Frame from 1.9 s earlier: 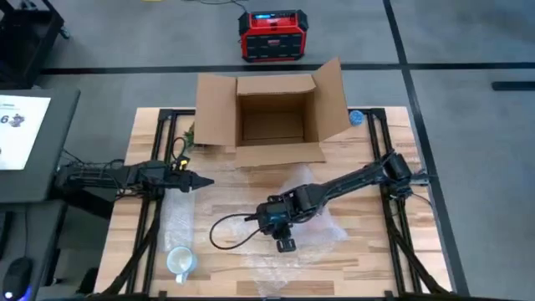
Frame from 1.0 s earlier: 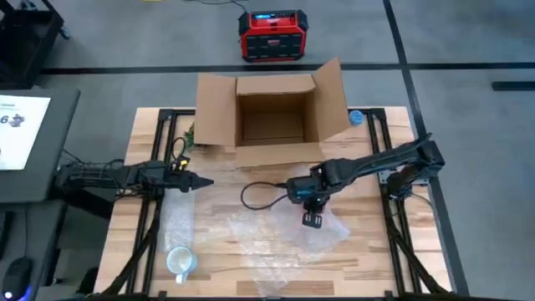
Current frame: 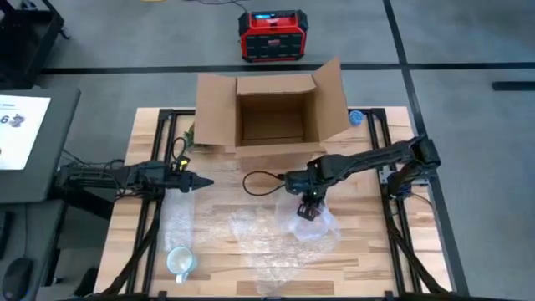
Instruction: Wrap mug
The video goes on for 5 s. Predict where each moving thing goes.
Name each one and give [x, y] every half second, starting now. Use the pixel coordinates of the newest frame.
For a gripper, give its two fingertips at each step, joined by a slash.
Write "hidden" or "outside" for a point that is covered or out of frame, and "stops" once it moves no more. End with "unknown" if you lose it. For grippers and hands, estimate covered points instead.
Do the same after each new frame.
right gripper: [307, 207]/[317, 181] [305, 213]/[315, 187] [305, 208]/[316, 183] [308, 210]/[319, 185] [306, 209]/[319, 185] [306, 205]/[318, 180] [300, 211]/[311, 186] [301, 212]/[313, 186] [302, 217]/[315, 193] [304, 216]/[310, 196] [299, 211]/[309, 192]

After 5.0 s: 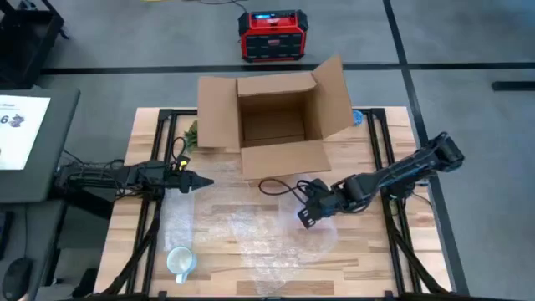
right gripper: [299, 211]/[309, 192] [301, 209]/[312, 190] [303, 207]/[313, 187] [301, 211]/[314, 189] [303, 212]/[317, 190] [305, 210]/[319, 188] [302, 214]/[316, 192] [305, 217]/[317, 194] [312, 222]/[316, 194] [309, 226]/[314, 196] [308, 228]/[314, 198]

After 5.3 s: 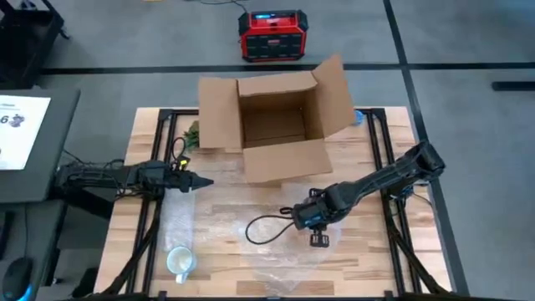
bubble wrap sheet: [290, 237] [293, 237] [296, 237] [298, 237] [297, 237] [295, 236] [295, 234] [295, 232] [295, 232] [299, 224] [304, 211]
right gripper: [313, 229]/[311, 198] [320, 225]/[305, 196] [319, 220]/[300, 194] [316, 218]/[297, 193] [313, 219]/[295, 193] [308, 234]/[294, 206] [302, 270]/[297, 240] [297, 289]/[297, 263] [294, 282]/[294, 270] [298, 251]/[299, 245] [305, 208]/[306, 204]

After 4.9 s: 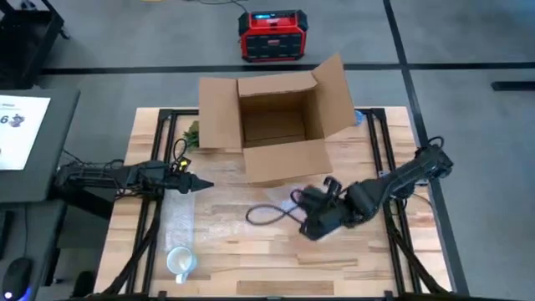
bubble wrap sheet: [304, 212] [303, 203] [303, 198] [302, 193] [303, 196] [304, 200] [306, 204] stops
right gripper: [306, 213]/[307, 209] [299, 186]/[301, 182] [306, 181]/[308, 177] [311, 177]/[314, 174] [309, 182]/[311, 178] [306, 186]/[308, 182] [307, 186]/[310, 181] [313, 188]/[319, 176] [311, 204]/[319, 185] [302, 214]/[313, 193] [293, 215]/[308, 193]

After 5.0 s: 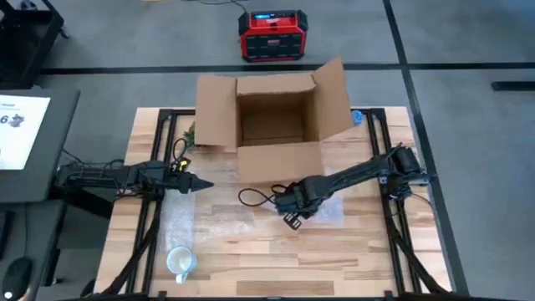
bubble wrap sheet: [304, 206] [304, 207] [302, 210] [298, 215] [297, 218] stops
right gripper: [293, 215]/[308, 193] [296, 214]/[310, 193] [294, 216]/[308, 195] [292, 225]/[306, 203] [288, 224]/[303, 203] [288, 227]/[302, 206] [287, 228]/[301, 207] [287, 228]/[301, 207] [298, 215]/[311, 194] [298, 215]/[311, 194] [294, 222]/[308, 201]

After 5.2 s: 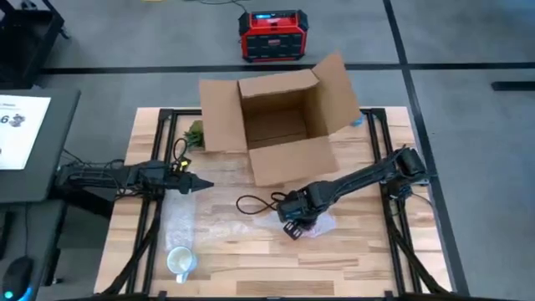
red mug: [302, 222] [303, 222] [303, 222] [303, 222] [305, 222] [316, 225] [329, 229] [329, 228] [328, 229] [327, 232] [326, 235]
bubble wrap sheet: [298, 221] [298, 221] [298, 221] [298, 222] [299, 222] [313, 224] [329, 227] [329, 227] [329, 228] [329, 231] [329, 233]
right gripper: [293, 225]/[307, 204] [298, 208]/[313, 187] [293, 214]/[308, 193] [288, 227]/[302, 207] [284, 222]/[299, 201] [287, 223]/[301, 202] [294, 226]/[307, 205] [310, 225]/[313, 199] [315, 227]/[315, 198] [314, 229]/[314, 201] [313, 232]/[313, 204]

